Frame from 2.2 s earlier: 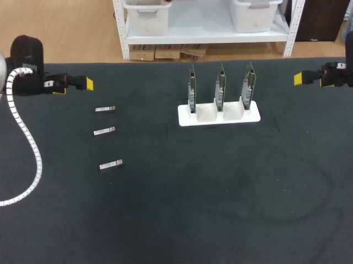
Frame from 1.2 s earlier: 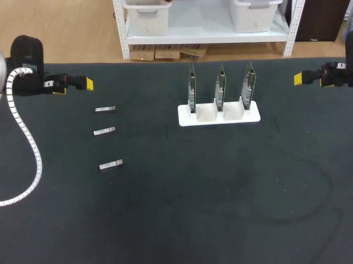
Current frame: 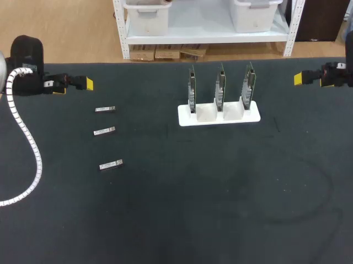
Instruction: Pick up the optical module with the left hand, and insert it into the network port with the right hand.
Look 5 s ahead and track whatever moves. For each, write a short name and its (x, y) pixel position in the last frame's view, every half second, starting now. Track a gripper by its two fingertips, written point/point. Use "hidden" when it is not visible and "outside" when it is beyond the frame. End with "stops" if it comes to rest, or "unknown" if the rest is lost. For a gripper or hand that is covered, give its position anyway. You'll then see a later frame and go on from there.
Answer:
robot's left gripper: (64, 90)/(90, 87) (68, 74)/(91, 82) (95, 65)/(107, 80) (98, 64)/(110, 77) (98, 64)/(110, 77) (99, 67)/(106, 89) (97, 77)/(100, 100) (99, 92)/(100, 114) (94, 98)/(97, 118) (100, 99)/(102, 119) (99, 102)/(102, 121)

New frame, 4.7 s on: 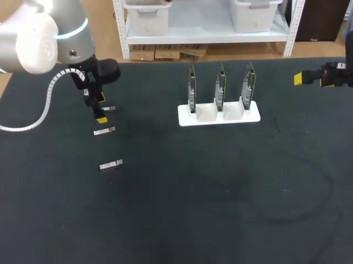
silver optical module: (105, 109) (105, 109) (105, 109) (105, 109) (107, 103) (110, 87) (114, 51) (118, 38) (131, 37) (148, 37) (152, 34)
robot's left gripper: (101, 101)/(103, 121) (99, 102)/(101, 121) (100, 104)/(103, 122) (100, 106)/(101, 120) (101, 112)/(101, 114) (107, 87)/(108, 90) (107, 54)/(108, 56) (110, 45)/(112, 48) (118, 44)/(120, 47) (144, 44)/(145, 47) (148, 43)/(149, 46)

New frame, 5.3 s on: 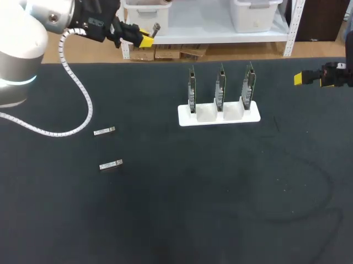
silver optical module: (154, 32) (172, 37) (184, 42) (188, 46) (191, 50) (194, 51) (195, 53) stops
robot's left gripper: (150, 39)/(151, 42) (171, 42)/(171, 45) (183, 48)/(184, 51) (186, 53)/(187, 56) (191, 55)/(192, 58) (194, 57)/(194, 59) (194, 59)/(194, 61) stops
robot's right gripper: (297, 82)/(321, 83) (297, 82)/(321, 83) (297, 82)/(321, 83) (297, 82)/(321, 83) (297, 82)/(321, 83) (297, 82)/(321, 83) (297, 82)/(321, 83) (297, 82)/(321, 83) (297, 82)/(321, 83) (292, 73)/(316, 72) (269, 62)/(290, 56)

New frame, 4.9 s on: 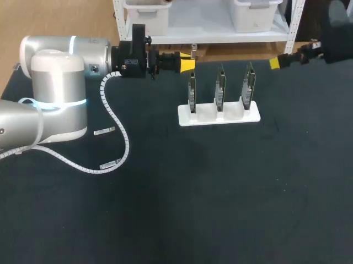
robot's right gripper: (272, 64)/(294, 58) (270, 61)/(287, 56) (255, 58)/(268, 46) (238, 58)/(245, 42) (239, 58)/(243, 41) (217, 60)/(216, 41) (203, 56)/(200, 37) (197, 59)/(192, 41) (195, 59)/(190, 41) (194, 54)/(191, 46) (194, 50)/(193, 48)

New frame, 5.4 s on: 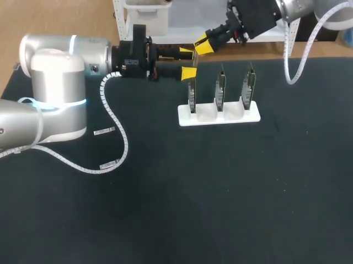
silver optical module: (196, 57) (198, 58) (201, 59) (201, 60) (198, 61) (195, 62) (192, 64) stops
robot's left gripper: (192, 56)/(195, 70) (189, 50)/(193, 69) (174, 54)/(178, 75) (171, 59)/(175, 78) stops
robot's right gripper: (197, 50)/(196, 47) (201, 51)/(200, 48) (202, 52)/(201, 50) (202, 53)/(201, 50) (201, 54)/(200, 51) (196, 55)/(195, 52) (193, 58)/(192, 55) stops

